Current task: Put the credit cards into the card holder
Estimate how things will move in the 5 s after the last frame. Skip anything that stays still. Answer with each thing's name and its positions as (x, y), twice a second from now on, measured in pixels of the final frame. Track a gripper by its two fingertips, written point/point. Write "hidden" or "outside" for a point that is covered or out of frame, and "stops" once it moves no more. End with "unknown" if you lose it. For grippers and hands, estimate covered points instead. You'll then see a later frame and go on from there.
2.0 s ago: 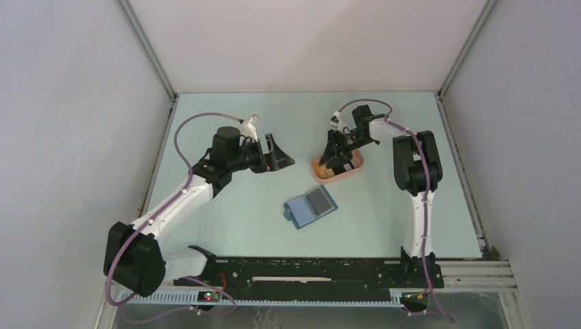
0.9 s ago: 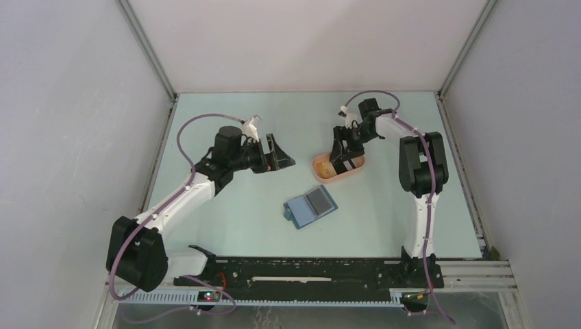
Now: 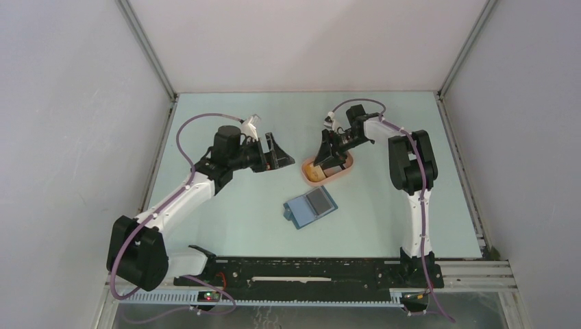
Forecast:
robot's left gripper: (278, 164)/(293, 161) (278, 164)/(293, 161) (278, 164)/(293, 161) (278, 164)/(293, 161) (278, 164)/(293, 161) (278, 164)/(293, 161) (278, 164)/(293, 161) (278, 164)/(293, 161) (278, 164)/(293, 161) (277, 170)/(289, 167) (285, 178)/(296, 174)
robot's right gripper: (314, 165)/(321, 168) (311, 164)/(315, 167) (309, 170)/(314, 172) (312, 170)/(320, 171) (310, 172)/(316, 172) (306, 170)/(311, 172) (310, 171)/(317, 171) (306, 172)/(312, 173) (304, 171)/(310, 173) (307, 168)/(315, 168) (309, 169)/(316, 168)

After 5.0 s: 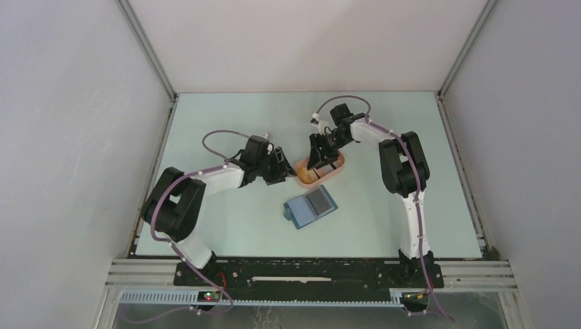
yellow credit card: (308, 175) (307, 175) (305, 175) (304, 177) (309, 175) (315, 168) (314, 166) stops
robot's left gripper: (286, 179)/(296, 174) (295, 174)/(296, 174) (295, 173)/(295, 173) (296, 173)/(297, 173) (296, 173)/(296, 173) (291, 170)/(299, 167) (295, 152)/(306, 149) (301, 157)/(310, 154) (307, 160)/(312, 158) (313, 158)/(313, 158) (313, 160)/(313, 160)
robot's right gripper: (309, 169)/(316, 168) (305, 171)/(312, 170) (304, 167)/(308, 169) (300, 173)/(305, 175) (311, 173)/(311, 173) (318, 166)/(318, 166) (317, 163)/(317, 163) stops

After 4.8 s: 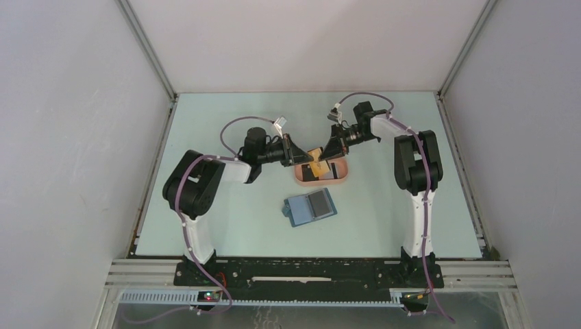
black credit card: (318, 161) (318, 162) (317, 162) (317, 163) (318, 163) (320, 162) (324, 159) (328, 163) (324, 178) (316, 184) (315, 185)
yellow credit card: (317, 163) (317, 164) (316, 165) (314, 165) (313, 165) (310, 167) (308, 170) stops
robot's left gripper: (313, 159)/(313, 159) (312, 161)/(312, 161) (311, 161)/(311, 161) (309, 162)/(309, 162) (308, 163)/(308, 163) (306, 159)/(307, 158) (301, 160)/(305, 158) (284, 140)/(292, 140) (285, 168)/(292, 169) (306, 183)/(309, 184) (312, 182)/(312, 182)
robot's right gripper: (320, 159)/(320, 159) (320, 159)/(320, 160) (320, 159)/(320, 160) (322, 160)/(322, 160) (323, 160)/(323, 160) (325, 160)/(325, 160) (331, 156)/(331, 156) (337, 153)/(337, 153) (330, 179)/(330, 179) (324, 180)/(324, 180) (322, 182)/(322, 182)

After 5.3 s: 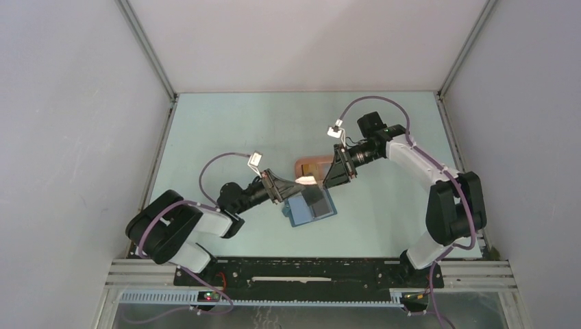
black credit card: (309, 181) (304, 198) (302, 203) (302, 204) (303, 204) (304, 205) (305, 206) (307, 206) stops
robot's left gripper: (305, 185)/(305, 185) (298, 199)/(298, 199) (297, 200)/(297, 200) (297, 200)/(297, 200) (297, 201)/(297, 201) (299, 201)/(299, 201) (300, 204)/(300, 204) (302, 203)/(302, 203) stops
robot's right gripper: (324, 186)/(324, 183) (335, 209)/(335, 209) (335, 201)/(335, 201) (334, 203)/(334, 203) stops

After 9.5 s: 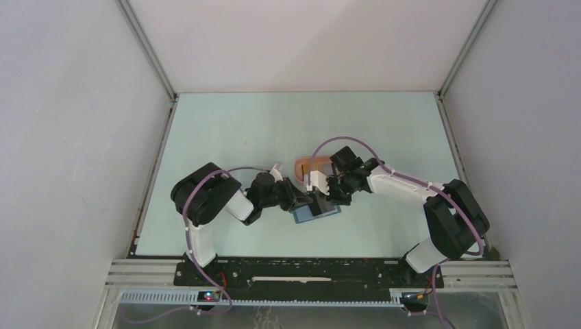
robot's left gripper: (311, 201)/(312, 200) (312, 201)/(314, 199) (312, 201)/(314, 199) (313, 201)/(316, 198) (313, 200)/(316, 197) (311, 198)/(314, 196) (292, 179)/(299, 180) (277, 202)/(294, 206) (288, 203)/(300, 206) (291, 203)/(291, 203) (301, 196)/(301, 196)
robot's right gripper: (330, 205)/(330, 205) (312, 214)/(312, 214) (306, 216)/(306, 216) (311, 208)/(311, 208) (317, 202)/(317, 202) (328, 193)/(328, 193) (330, 194)/(334, 177) (333, 199)/(342, 194) (333, 199)/(340, 195) (330, 203)/(335, 200) (320, 211)/(324, 209)

